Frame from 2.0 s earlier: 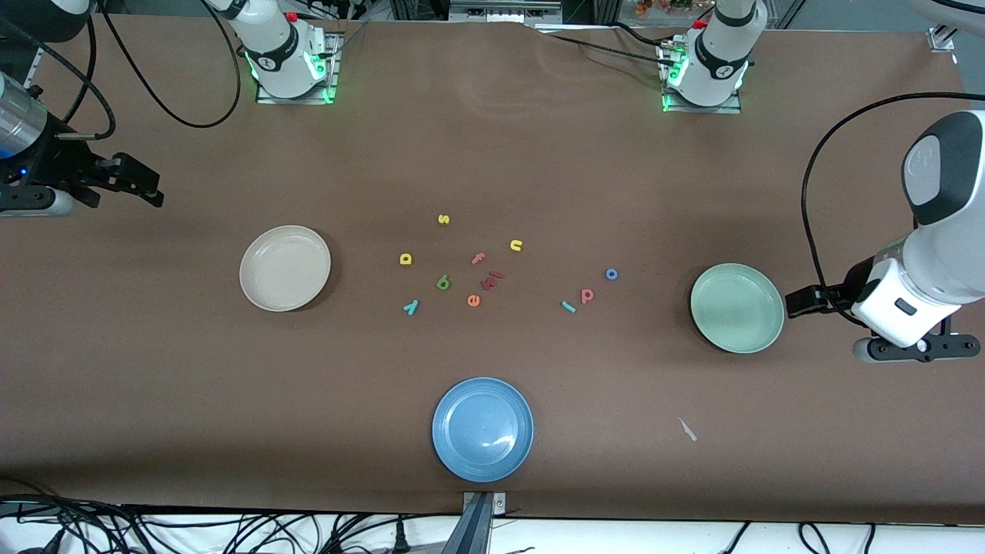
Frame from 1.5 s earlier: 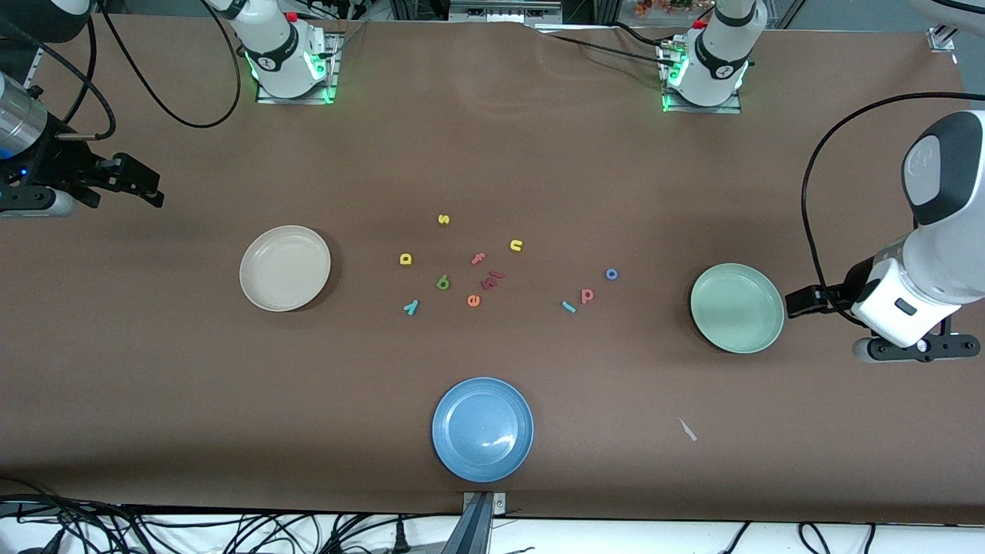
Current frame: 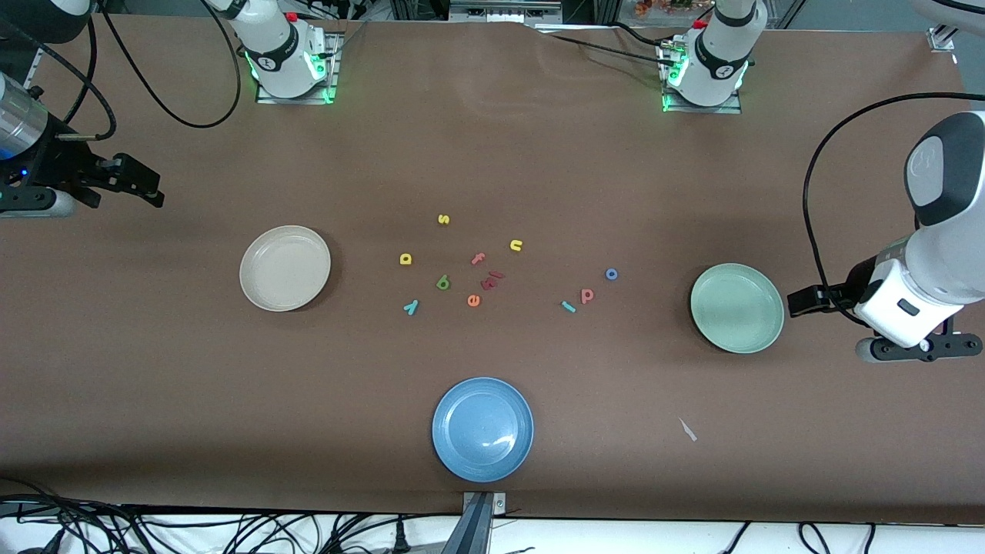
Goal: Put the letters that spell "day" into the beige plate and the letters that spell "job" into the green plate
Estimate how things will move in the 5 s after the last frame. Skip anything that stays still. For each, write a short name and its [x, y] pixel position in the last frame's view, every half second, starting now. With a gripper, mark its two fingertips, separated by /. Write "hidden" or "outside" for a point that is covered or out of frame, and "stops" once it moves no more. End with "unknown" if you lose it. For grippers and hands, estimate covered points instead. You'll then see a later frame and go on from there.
robot's left gripper: [792, 310]/[849, 307] [789, 309]/[846, 305] [773, 304]/[828, 301] [689, 306]/[734, 297] [614, 300]/[649, 291] [611, 287]/[632, 281] [604, 287]/[624, 279] [602, 283]/[622, 276] [601, 279]/[615, 273] [617, 283]/[627, 279] [736, 285]/[746, 283]
robot's right gripper: [102, 203]/[160, 203] [114, 207]/[171, 205] [209, 230]/[261, 223] [321, 258]/[366, 261] [367, 263]/[404, 267] [381, 264]/[409, 266] [389, 261]/[415, 263] [397, 263]/[408, 264] [330, 269]/[343, 270] [284, 270]/[296, 270] [286, 271]/[314, 272]

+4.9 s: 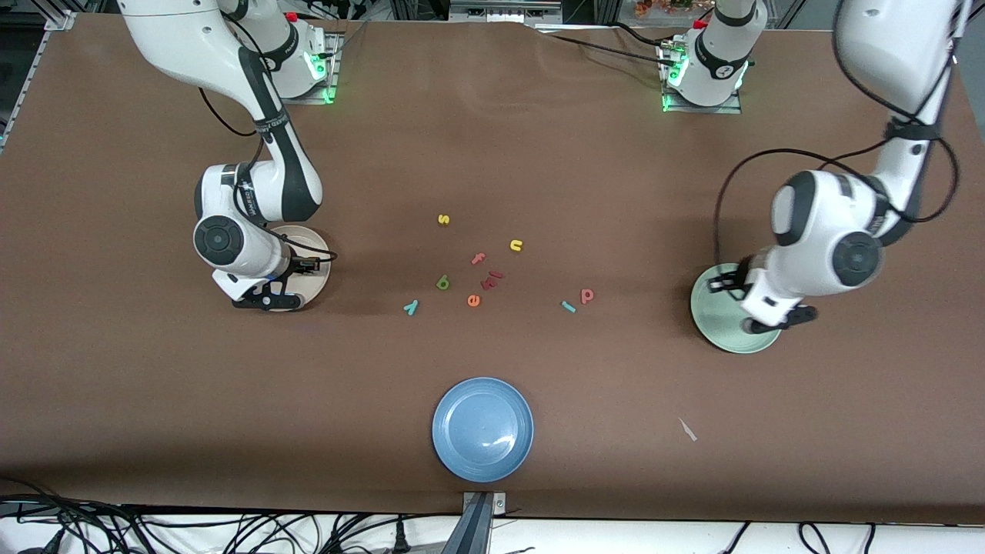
robot's left gripper: [710, 284]/[721, 281] [768, 291]/[779, 290] [761, 302]/[775, 300] [699, 319]/[738, 308] [609, 314]/[641, 304] [581, 299]/[602, 293] [575, 294]/[595, 289] [579, 294]/[590, 292] [624, 306]/[634, 303] [739, 297]/[750, 295] [732, 302]/[750, 299]
robot's right gripper: [287, 269]/[309, 270] [327, 267]/[367, 277] [389, 273]/[421, 294] [420, 285]/[442, 299] [432, 281]/[450, 292] [435, 285]/[444, 291] [368, 285]/[378, 291] [299, 275]/[309, 281] [263, 261]/[281, 269] [273, 262]/[313, 276] [327, 275]/[363, 298]

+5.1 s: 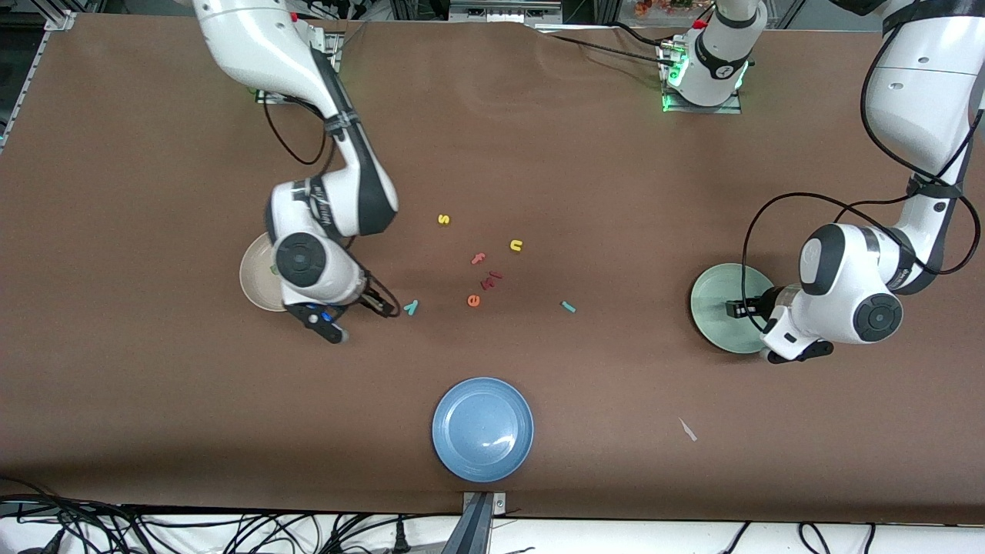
teal letter y: [411, 306] hidden hidden hidden hidden hidden hidden hidden [288, 248] stops
teal letter j: [568, 306] [568, 306] [568, 306] hidden hidden hidden hidden hidden [702, 299] stops
robot's left gripper: [729, 305]/[754, 301] [673, 319]/[711, 302] [605, 327]/[629, 293] [556, 318]/[574, 286] [560, 313]/[568, 297] [582, 318]/[583, 316] [705, 309]/[708, 307] [723, 301]/[726, 300] [725, 322]/[751, 310] [783, 297]/[834, 287] [796, 295]/[852, 291]
robot's right gripper: [347, 281]/[381, 306] [391, 296]/[416, 316] [402, 303]/[423, 320] [409, 309]/[417, 316] [374, 308]/[383, 314] [294, 278]/[305, 282] [279, 247]/[290, 251] [266, 243]/[296, 253] [236, 247]/[279, 258] [177, 216]/[231, 223] [139, 223]/[191, 231]

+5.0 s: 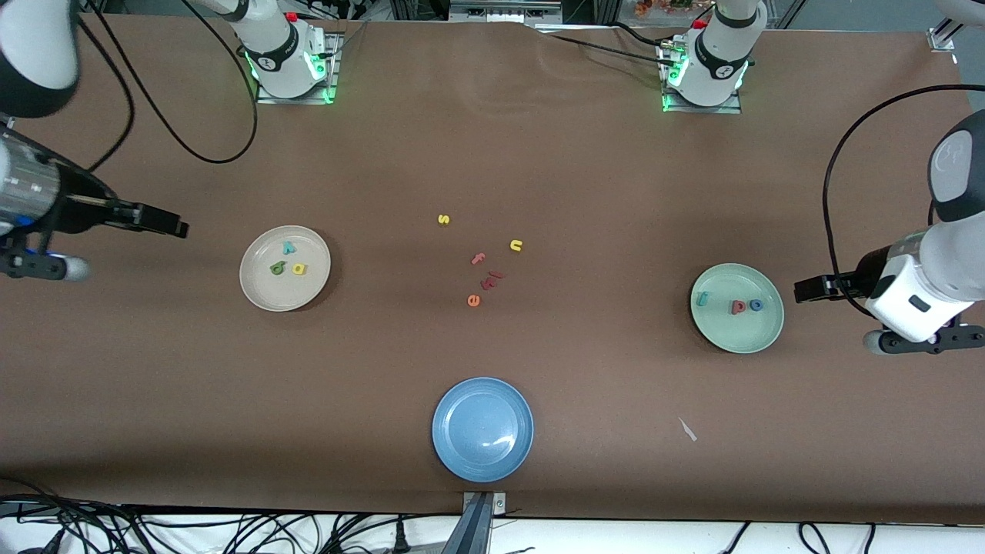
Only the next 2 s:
robot's left gripper: [799, 296]/[855, 291] [803, 296]/[861, 293] [779, 294]/[841, 293] [786, 300]/[848, 298] [787, 300]/[848, 296]
robot's right gripper: [131, 223]/[184, 230] [119, 191]/[178, 196] [102, 186]/[158, 195] stops

